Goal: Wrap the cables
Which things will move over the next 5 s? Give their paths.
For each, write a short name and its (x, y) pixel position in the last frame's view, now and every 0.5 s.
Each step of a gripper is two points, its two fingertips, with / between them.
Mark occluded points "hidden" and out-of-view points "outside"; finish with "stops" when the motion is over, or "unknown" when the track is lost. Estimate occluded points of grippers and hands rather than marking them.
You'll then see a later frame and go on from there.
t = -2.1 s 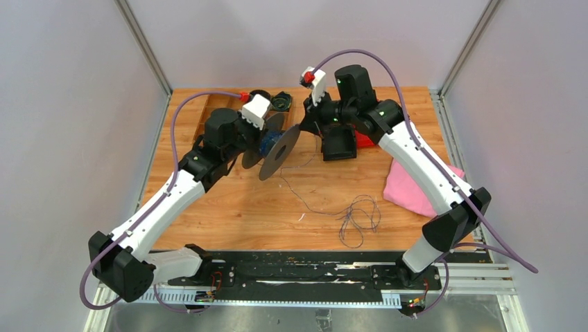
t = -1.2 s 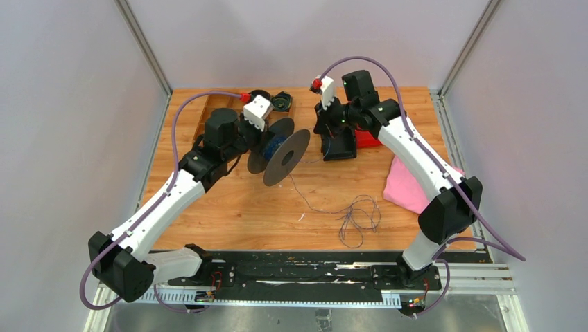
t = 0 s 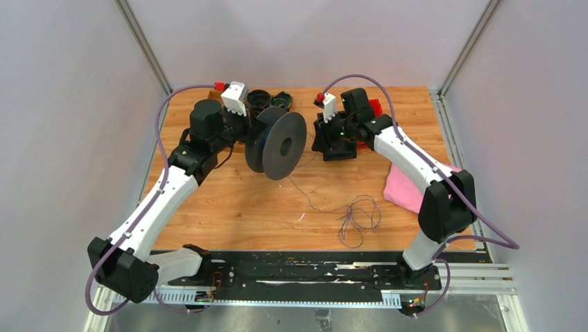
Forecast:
dark grey spool: (276, 143) (272, 136) (271, 130) (269, 128) (261, 122) (251, 117) (247, 116) (252, 123) (260, 134) (266, 143) (272, 149)
thin blue cable: (343, 209) (341, 207) (342, 207) (342, 207) (340, 204) (336, 208) (333, 212) (324, 212) (316, 210) (305, 193) (299, 175)
robot's left gripper: (266, 123)/(266, 124) (258, 116)/(259, 116) (256, 112)/(256, 112) (254, 112)/(255, 112) (245, 108)/(246, 108) (229, 104)/(229, 104) (226, 104)/(226, 104) (234, 111)/(235, 111) (248, 117)/(249, 117) (265, 124)/(265, 124) (270, 131)/(270, 131)
robot's right gripper: (313, 148)/(318, 143) (315, 163)/(324, 155) (296, 175)/(303, 166) (289, 180)/(294, 174) (291, 182)/(291, 182) (288, 210)/(288, 210) (275, 223)/(275, 223) (263, 214)/(263, 213) (265, 183)/(265, 182) (278, 147)/(278, 147) (294, 127)/(295, 126)

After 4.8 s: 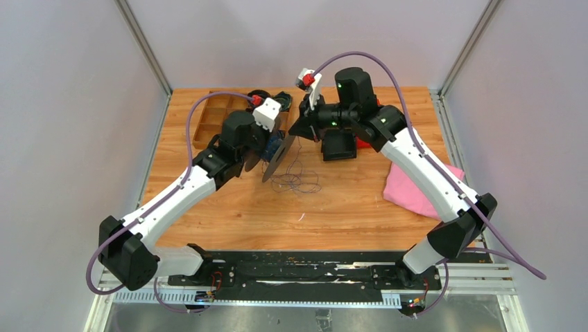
dark grey spool: (270, 149) (278, 152) (285, 154) (287, 142) (282, 128) (276, 119) (268, 119) (261, 127) (263, 131) (269, 134) (268, 138)
thin blue cable: (297, 177) (303, 175) (307, 175) (306, 177) (303, 179) (298, 187) (289, 197) (285, 208) (290, 202) (299, 192) (297, 197)
robot's left gripper: (269, 130)/(269, 131) (276, 134)/(277, 134) (282, 135)/(282, 135) (276, 121)/(277, 121) (266, 111)/(266, 110) (255, 106)/(255, 105) (246, 108)/(246, 108) (238, 117)/(239, 117) (246, 115)/(246, 115) (258, 116)/(258, 116) (262, 119)/(263, 119)
robot's right gripper: (289, 132)/(289, 131) (314, 115)/(314, 115) (328, 127)/(329, 126) (323, 138)/(323, 138) (312, 148)/(312, 148) (295, 163)/(295, 163) (287, 170)/(288, 170) (280, 173)/(280, 173) (273, 168)/(273, 168) (271, 155)/(272, 155) (279, 141)/(279, 140)

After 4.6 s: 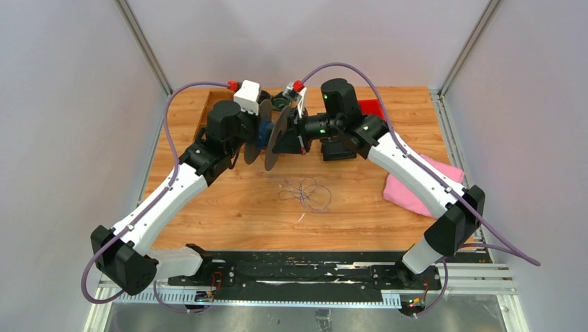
dark grey spool: (268, 135) (268, 139) (269, 140) (264, 137) (259, 134) (260, 136) (264, 140) (267, 145) (275, 152) stops
thin blue cable: (305, 192) (294, 199) (294, 201) (294, 206) (293, 212) (293, 206) (293, 191) (298, 176) (313, 170) (316, 172) (319, 176)
robot's left gripper: (260, 116)/(260, 116) (262, 120)/(263, 120) (262, 121)/(262, 122) (257, 120)/(258, 120) (248, 117)/(248, 117) (246, 116)/(247, 116) (257, 121)/(258, 121) (267, 127)/(268, 128) (274, 133)/(275, 133) (275, 132)/(275, 132) (270, 129)/(271, 129)
robot's right gripper: (272, 150)/(273, 150) (285, 145)/(286, 145) (297, 181)/(303, 173) (283, 192)/(287, 183) (280, 195)/(280, 195) (275, 180)/(275, 180) (280, 152)/(281, 151) (294, 137)/(294, 136) (307, 129)/(308, 129) (312, 141)/(313, 140) (309, 146)/(309, 146)

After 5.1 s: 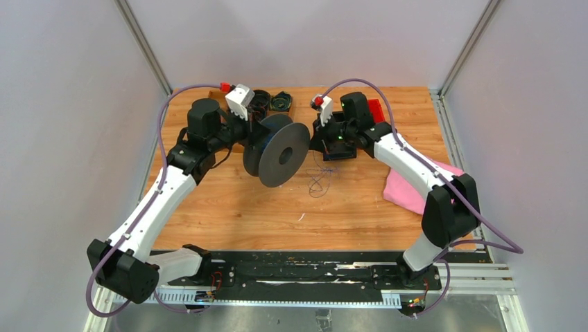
dark grey spool: (277, 150) (274, 136) (274, 130) (276, 129) (277, 128) (275, 124) (262, 107) (258, 103) (254, 101) (256, 103) (258, 105)
thin blue cable: (320, 176) (308, 175) (295, 173) (300, 172) (306, 171) (307, 177) (309, 191) (302, 179) (295, 165) (292, 164) (291, 168)
robot's left gripper: (270, 128)/(270, 129) (261, 113)/(261, 113) (259, 111)/(259, 111) (260, 110)/(261, 110) (261, 108)/(262, 108) (258, 105)/(258, 105) (241, 93)/(241, 93) (232, 88)/(232, 87) (231, 89)/(231, 88) (236, 90)/(236, 90) (238, 93)/(238, 93)
robot's right gripper: (308, 147)/(309, 146) (306, 164)/(307, 163) (301, 163)/(305, 158) (298, 156)/(303, 149) (294, 156)/(298, 150) (296, 159)/(297, 157) (307, 178)/(308, 175) (329, 189)/(330, 184) (335, 178)/(338, 169) (309, 152)/(316, 142) (291, 152)/(296, 142)

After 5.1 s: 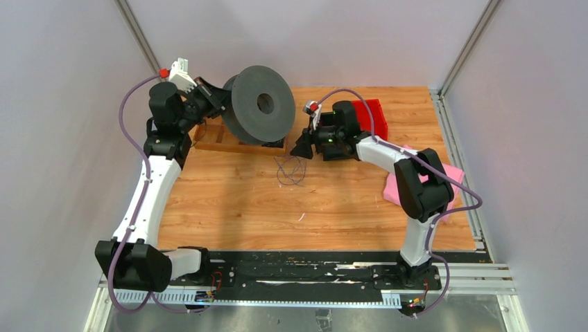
dark grey spool: (258, 105) (258, 109) (258, 119) (263, 127) (270, 137) (274, 140) (278, 141) (283, 143) (285, 145) (285, 144) (284, 137)
thin blue cable: (290, 169) (285, 185) (274, 208) (268, 195) (274, 188) (302, 177) (319, 165) (339, 156) (332, 157) (324, 157) (319, 162)
robot's left gripper: (238, 93)/(238, 93) (235, 94)/(235, 93) (241, 104)/(242, 104) (250, 108)/(251, 108) (262, 115)/(263, 115) (271, 118)/(271, 118) (276, 120)/(276, 120) (280, 123)/(280, 124) (282, 124)/(282, 124) (278, 123)/(279, 123) (274, 116)/(275, 116)
robot's right gripper: (290, 153)/(295, 144) (288, 166)/(289, 166) (272, 185)/(272, 184) (263, 174)/(263, 174) (271, 157)/(271, 156) (286, 140)/(286, 140) (305, 128)/(306, 128) (323, 124)/(323, 124) (327, 134)/(327, 134) (321, 145)/(321, 145) (325, 151)/(325, 151)

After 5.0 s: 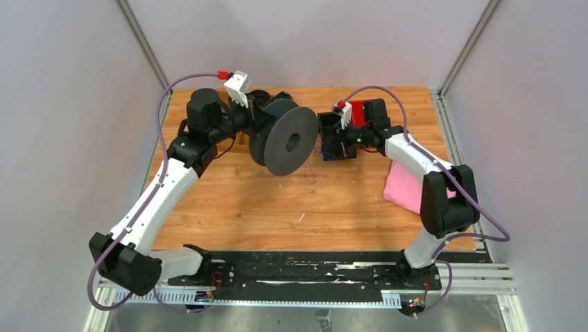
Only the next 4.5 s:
dark grey spool: (284, 138) (282, 132) (272, 125) (262, 125) (259, 130) (262, 130) (264, 131) (267, 132) (271, 133) (275, 136)
thin blue cable: (319, 160) (320, 180) (308, 193) (285, 205) (271, 198) (274, 181) (287, 163) (301, 145) (311, 130) (322, 125)
robot's left gripper: (274, 116)/(275, 116) (269, 110)/(270, 110) (256, 102)/(256, 102) (241, 111)/(241, 111) (247, 113)/(247, 113) (252, 109)/(252, 109) (253, 110)/(254, 110) (256, 114)/(257, 115) (265, 115)/(265, 115) (270, 120)/(270, 120)
robot's right gripper: (325, 151)/(325, 151) (331, 156)/(331, 155) (308, 172)/(308, 172) (274, 179)/(274, 179) (262, 170)/(262, 169) (261, 153)/(261, 152) (267, 141)/(267, 141) (280, 119)/(280, 119) (296, 102)/(297, 102) (309, 99)/(309, 98)

